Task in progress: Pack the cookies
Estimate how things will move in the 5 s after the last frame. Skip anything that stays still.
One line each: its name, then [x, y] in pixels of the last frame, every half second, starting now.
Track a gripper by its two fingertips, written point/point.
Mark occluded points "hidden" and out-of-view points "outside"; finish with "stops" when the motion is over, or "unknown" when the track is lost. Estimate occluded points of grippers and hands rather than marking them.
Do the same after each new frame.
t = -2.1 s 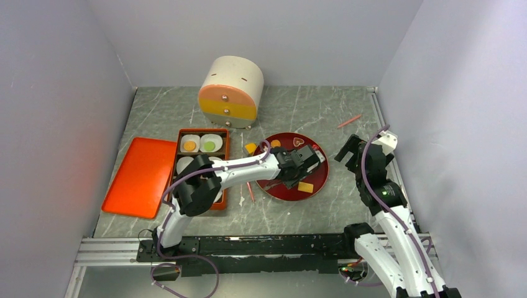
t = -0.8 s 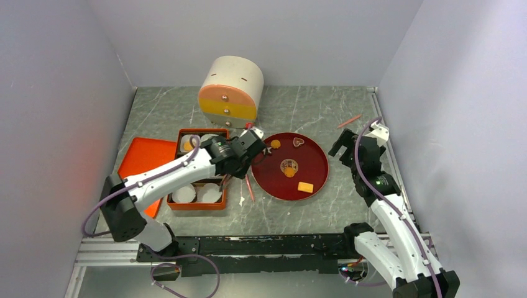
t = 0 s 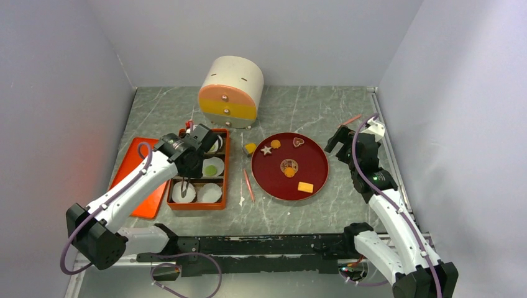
metal tongs: [190, 165] [186, 170] [187, 168] [189, 165] [193, 162] [221, 169] [251, 176] [273, 182] [275, 182] [275, 182] [266, 184]
robot's left gripper: [184, 174]/[193, 175] [177, 183]/[186, 184] [177, 188]/[188, 188] [176, 186]/[190, 186] [192, 165]/[204, 166] [233, 169]/[244, 175] [254, 183]/[264, 192] [264, 183]/[273, 192] stops
robot's right gripper: [330, 140]/[352, 150] [329, 139]/[352, 149] [329, 139]/[352, 149] [328, 140]/[350, 150] [328, 140]/[351, 150] [331, 141]/[354, 152] [335, 143]/[357, 154] [336, 145]/[359, 157] stops

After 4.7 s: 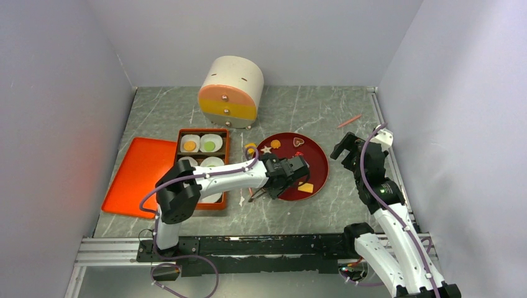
metal tongs: [274, 183] [259, 186] [244, 189] [217, 189] [202, 192] [200, 195] [199, 201] [199, 200] [199, 190] [209, 171] [196, 152]
robot's left gripper: [265, 184]/[271, 192] [260, 183]/[265, 188] [235, 190]/[242, 194] [207, 192]/[215, 195] [195, 199]/[203, 200] [193, 206]/[201, 208] [191, 213]/[200, 215] [189, 212]/[201, 215] [194, 198]/[203, 200] [213, 177]/[222, 178] [196, 153]/[206, 153]
robot's right gripper: [337, 146]/[360, 157] [337, 146]/[360, 158] [334, 145]/[357, 157] [330, 142]/[352, 154] [313, 147]/[335, 153] [308, 149]/[332, 153] [310, 149]/[334, 153] [310, 150]/[334, 154] [300, 156]/[323, 157] [273, 174]/[295, 170] [231, 188]/[253, 178]

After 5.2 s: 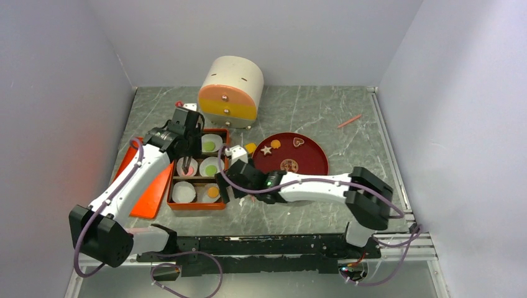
orange box with paper cups: [201, 169] [206, 168] [221, 169] [229, 170] stops
dark red round plate: [290, 166] [290, 166] [294, 165] [297, 163] stops
metal tongs: [188, 145] [189, 146] [204, 149] [231, 154] [261, 157] [271, 155] [274, 154] [275, 153] [274, 153] [257, 159] [232, 174]
pink round cookie: [189, 171] [193, 172] [207, 175] [215, 176] [218, 177] [218, 177] [218, 177] [218, 177] [218, 177] hidden hidden
orange round cookie: [213, 193] [221, 190] [240, 187] [250, 185] stops
thin pink stick: [249, 185] hidden hidden hidden [268, 179] stops
robot's left gripper: [187, 150]/[197, 150] [184, 148]/[195, 149] [200, 148]/[211, 152] [227, 151]/[237, 157] [258, 154]/[268, 162] [265, 157]/[273, 164] [263, 155]/[272, 161] [264, 156]/[273, 162] [265, 158]/[271, 162] [256, 152]/[262, 156] [223, 173]/[230, 176]
robot's right gripper: [220, 193]/[242, 182] [226, 192]/[247, 181] [255, 184]/[277, 172] [272, 172]/[296, 164] [302, 158]/[328, 161] [320, 159]/[347, 166] [326, 162]/[353, 169] [326, 162]/[353, 169] [327, 162]/[354, 169] [325, 160]/[353, 166] [316, 156]/[344, 159]

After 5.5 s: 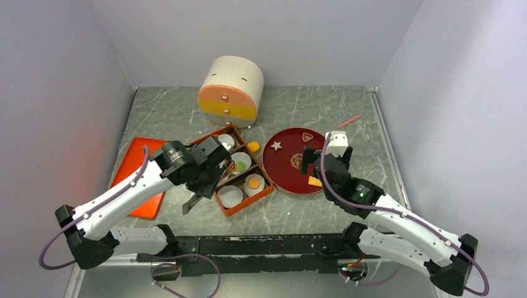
metal tongs: [208, 188] [205, 201] [207, 205] [202, 194] [194, 176] [187, 176] [190, 189] [193, 196] stops
orange flower-shaped cookie: [231, 166] [228, 186] [229, 192] stops
robot's left gripper: [204, 192]/[211, 195] [199, 209]/[206, 212] [198, 209]/[208, 214] [201, 204]/[211, 209] [198, 180]/[208, 181] [179, 185]/[188, 184] [184, 198]/[196, 195] [183, 200]/[201, 194] [169, 177]/[185, 171] [157, 187]/[168, 181] [162, 188]/[169, 185]

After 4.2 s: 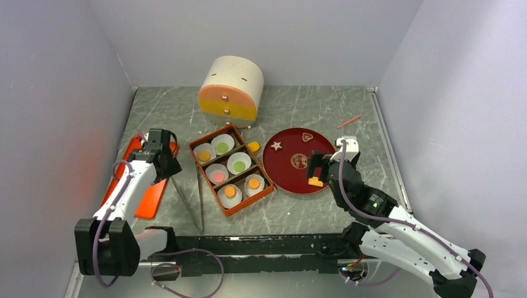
orange box lid: [141, 177] [141, 177] [142, 173] [145, 160] [149, 149] [151, 143] [155, 135] [152, 122] [160, 117] [168, 115] [177, 114]
metal tongs: [193, 200] [193, 200] [192, 201] [191, 203] [192, 203] [186, 204] stops
robot's left gripper: [160, 180]/[174, 173] [158, 190]/[169, 184] [165, 178]/[170, 176] [172, 157]/[173, 157] [173, 148]/[176, 147] [171, 143]/[171, 143] [177, 126]/[177, 126] [174, 110]/[174, 110] [164, 101]/[164, 101] [166, 95]/[166, 95] [176, 97]/[176, 97]
robot's right gripper: [309, 158]/[335, 158] [311, 158]/[338, 158] [311, 156]/[338, 157] [312, 156]/[339, 157] [312, 156]/[339, 157] [311, 155]/[339, 157] [308, 153]/[335, 154] [290, 154]/[315, 152] [269, 154]/[293, 146] [247, 153]/[268, 141] [216, 166]/[236, 148]

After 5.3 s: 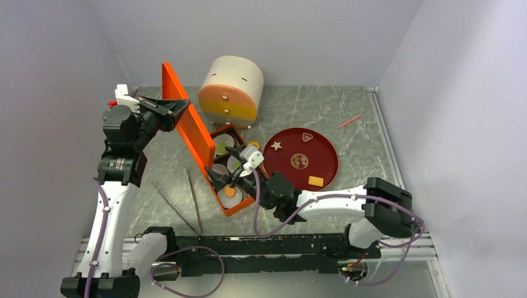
orange box lid: [188, 116] [204, 114] [220, 129] [233, 149] [230, 153] [228, 156] [227, 150] [225, 145] [222, 157] [226, 160] [231, 163]
robot's left gripper: [188, 100]/[188, 100] [200, 100]/[200, 100] [200, 119]/[204, 109] [199, 148]/[207, 134] [200, 149]/[208, 137] [205, 146]/[207, 144] [203, 145]/[205, 143] [202, 136]/[203, 134] [201, 152]/[201, 150] [203, 155]/[204, 153] [213, 159]/[213, 157]
robot's right gripper: [203, 167]/[224, 148] [218, 148]/[224, 144] [231, 150]/[235, 147] [227, 160]/[229, 157] [216, 178]/[218, 176] [214, 190]/[215, 188] [222, 199]/[225, 191] [239, 207]/[244, 182] [251, 198]/[263, 169] [258, 157]/[279, 145] [254, 145]/[275, 139]

